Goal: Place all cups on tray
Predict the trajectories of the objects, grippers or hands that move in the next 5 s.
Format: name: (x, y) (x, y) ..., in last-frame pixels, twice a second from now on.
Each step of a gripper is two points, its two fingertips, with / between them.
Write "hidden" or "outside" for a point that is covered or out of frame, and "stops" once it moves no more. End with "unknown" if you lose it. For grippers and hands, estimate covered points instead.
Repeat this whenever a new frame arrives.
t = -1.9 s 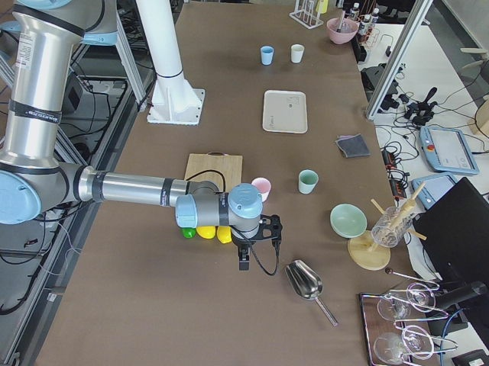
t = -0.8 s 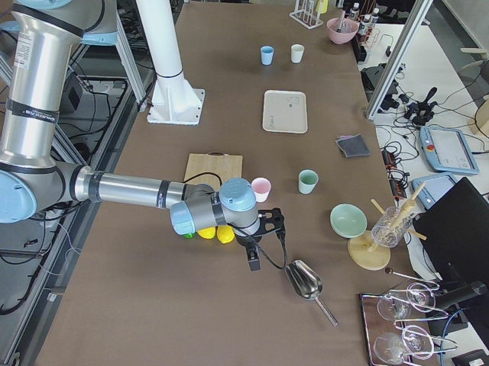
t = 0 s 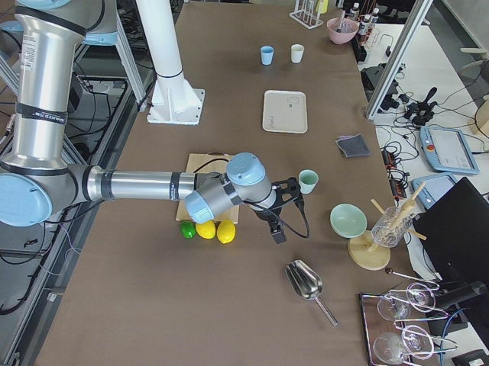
white cup: (297, 53) (297, 53) (297, 53) (297, 53) (297, 53) (299, 55) (297, 69) (296, 83) (295, 89) stops
robot's left gripper: outside outside/(294, 2) (301, 21)/(299, 26) (300, 39)/(298, 44) (297, 46)/(296, 49) (301, 50)/(300, 50) (299, 69)/(299, 69) (296, 80)/(296, 81) (294, 84)/(294, 85) (295, 79)/(294, 83) (291, 51)/(288, 59)
robot's right gripper: (276, 214)/(283, 239) (290, 191)/(293, 214) (294, 177)/(296, 198) stops

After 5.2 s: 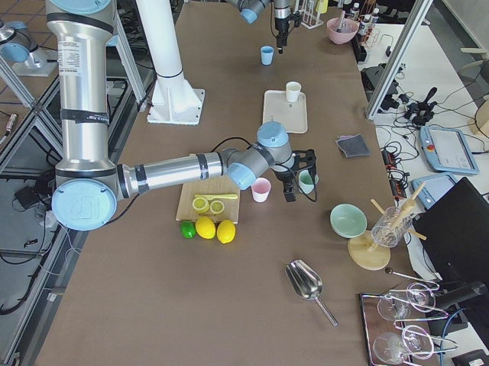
blue cup: (267, 55) (267, 55) (267, 55) (267, 55) (269, 56) (272, 58) (275, 67) (278, 84) (279, 91) stops
robot's left gripper: (285, 45)/(281, 52) (275, 38)/(269, 45) (273, 40)/(267, 46) (272, 44)/(269, 48) (272, 49)/(272, 49) (275, 51)/(275, 51) (277, 58)/(277, 58) (279, 77)/(279, 77) (283, 83)/(283, 84) (284, 72)/(282, 78) (297, 31)/(293, 40)

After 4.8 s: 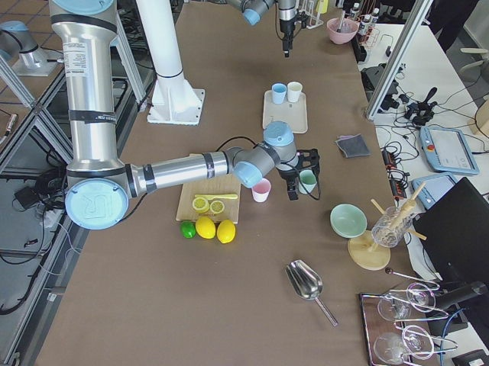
green cup: (307, 181) (307, 181) (307, 181) (307, 176) (305, 156) (304, 136) (301, 124) (296, 120) hidden hidden (296, 120)
robot's left gripper: (291, 50)/(287, 57) (304, 7)/(299, 14) (295, 3)/(290, 7) (294, 4)/(289, 9) (293, 5)/(288, 10) (293, 7)/(287, 11) stops
robot's right gripper: (294, 177)/(295, 197) (301, 169)/(301, 188) (306, 173)/(309, 191) (305, 181)/(307, 193) (306, 180)/(306, 181) (306, 148)/(306, 149) (298, 122)/(298, 123) (297, 118)/(296, 122) (302, 114)/(301, 128) (285, 153)/(289, 171) (266, 181)/(271, 200)

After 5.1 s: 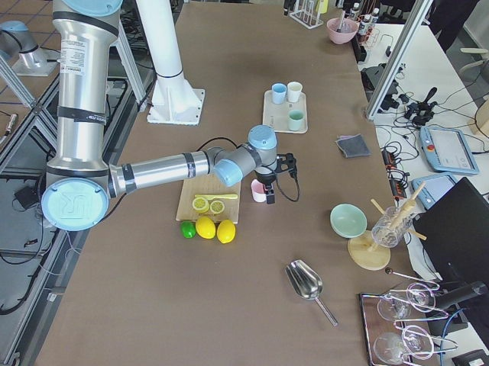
pink cup: (261, 189) (260, 189) (260, 188) (262, 183) (266, 173) (270, 164) (273, 139) (277, 111) (277, 110) (277, 112) (277, 114)
robot's left gripper: (292, 9)/(286, 14) (292, 9)/(286, 14) (292, 9)/(286, 14) (292, 9)/(286, 14) (292, 10)/(286, 14) (292, 10)/(286, 15) (291, 11)/(286, 15) (291, 11)/(286, 15) (291, 11)/(285, 15) (291, 9)/(285, 14) outside
robot's right gripper: (266, 183)/(270, 202) (267, 191)/(270, 207) (267, 181)/(271, 196) (264, 184)/(267, 199) (263, 187)/(264, 196) (268, 174)/(268, 175) (277, 126)/(277, 127) (277, 111)/(277, 112) (280, 104)/(278, 112) (291, 102)/(289, 116) (305, 130)/(309, 147)

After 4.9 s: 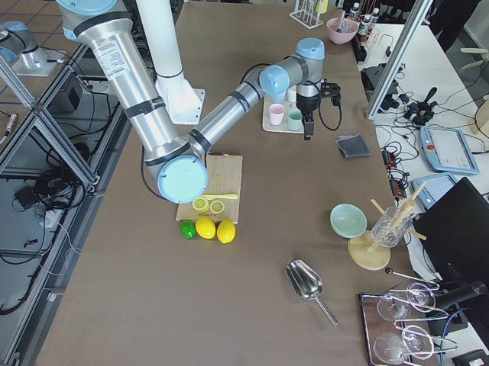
robot's left gripper: outside/(285, 0) outside outside stops
robot's right gripper: (304, 123)/(307, 139) (290, 187)/(297, 209) (261, 236)/(263, 261) (258, 236)/(260, 263) stops

